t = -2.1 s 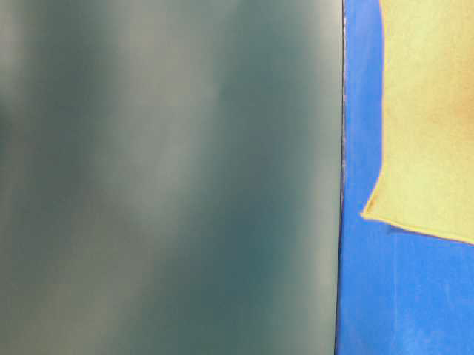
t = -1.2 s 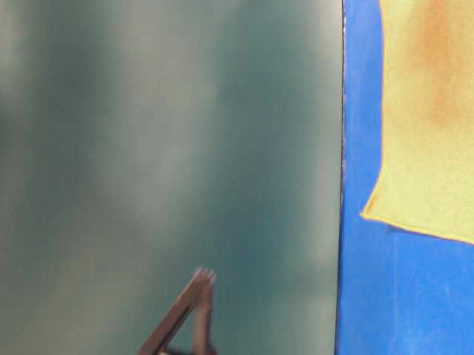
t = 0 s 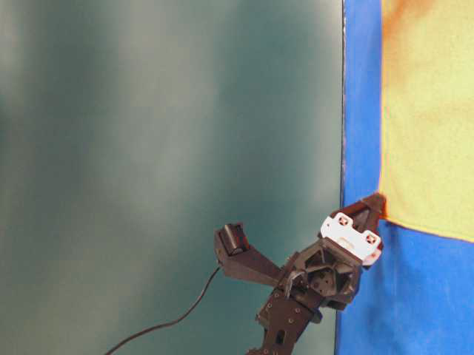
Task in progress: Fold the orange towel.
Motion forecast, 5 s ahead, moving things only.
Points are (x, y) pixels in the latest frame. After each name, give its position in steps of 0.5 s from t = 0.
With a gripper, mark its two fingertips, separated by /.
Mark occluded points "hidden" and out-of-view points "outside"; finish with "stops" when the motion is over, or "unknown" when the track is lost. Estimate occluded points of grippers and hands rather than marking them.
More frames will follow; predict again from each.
orange towel: (428, 116) (429, 116) (416, 115) (428, 117) (440, 119) (453, 115) (455, 124) stops
left gripper: (384, 196)/(381, 209) (387, 197)/(386, 205) (355, 202)/(353, 204) (383, 208)/(381, 208) (412, 215)/(408, 213) (473, 228)/(473, 225) (473, 240)/(473, 236) (473, 237)/(473, 233) (434, 224)/(428, 217) (397, 198)/(386, 190) (469, 203)/(462, 198)

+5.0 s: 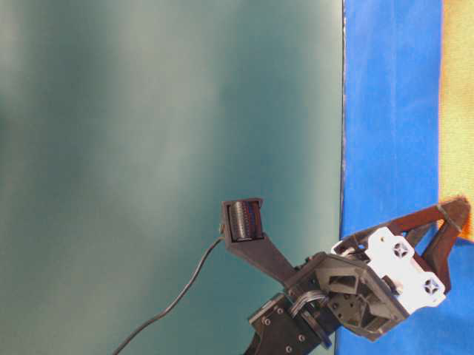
orange towel: (457, 122) (456, 122) (452, 129) (415, 126) (391, 111) (387, 89) (378, 65) (364, 48) (327, 5) (388, 38) (415, 72)
left gripper: (469, 203)/(462, 198) (466, 199)/(460, 195) (453, 210)/(448, 209) (378, 209)/(375, 207) (316, 174)/(312, 171) (308, 106)/(302, 102) (312, 27)/(304, 24) (329, 17)/(321, 15) (362, 1)/(354, 1) (437, 28)/(434, 27) (473, 70)/(473, 67)
right gripper: outside outside outside outside outside outside (287, 104)/(289, 101) (287, 109)/(288, 106) outside (330, 127)/(331, 124) (331, 136)/(333, 132)

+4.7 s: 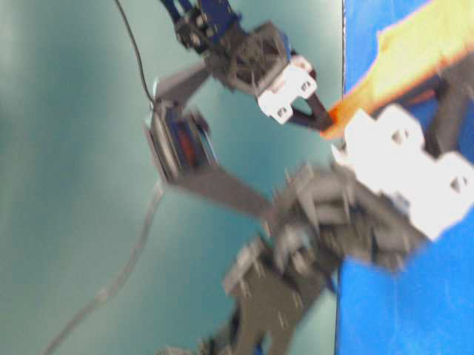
orange towel: (416, 65) (415, 78) (426, 101) (424, 110) (424, 110) (424, 110) (424, 110) (424, 110) (426, 108) (427, 108) (423, 111)
left gripper: (473, 52)/(473, 49) (473, 86)/(473, 83) (473, 105)/(473, 100) (384, 266)/(367, 253) (337, 278)/(323, 266) (291, 289)/(279, 279) (256, 273)/(244, 266) (329, 198)/(322, 199) (375, 164)/(371, 173) (384, 166)/(382, 173) (372, 170)/(370, 173)
right gripper: (330, 127)/(331, 124) (333, 143)/(334, 140) (344, 146)/(346, 142) (320, 75)/(323, 70) outside outside outside (354, 67)/(357, 60) (380, 68)/(382, 58) (393, 69)/(395, 62) (382, 73)/(383, 68)

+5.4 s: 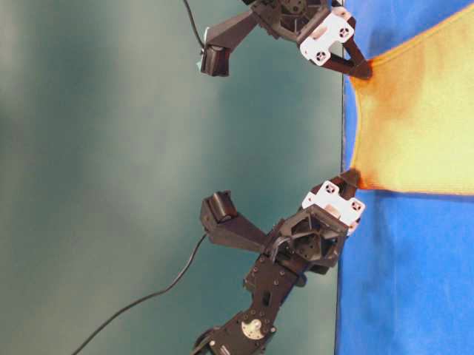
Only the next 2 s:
orange towel: (418, 115) (404, 108) (420, 97) (436, 94) (443, 94)
left gripper: (358, 171)/(356, 173) (332, 170)/(330, 171) (382, 173)/(379, 171) (432, 176)/(427, 173) (462, 176)/(455, 172)
right gripper: (369, 78)/(370, 73) (342, 63)/(343, 59) (371, 34)/(373, 29) (417, 19)/(419, 14) (457, 13)/(458, 8)

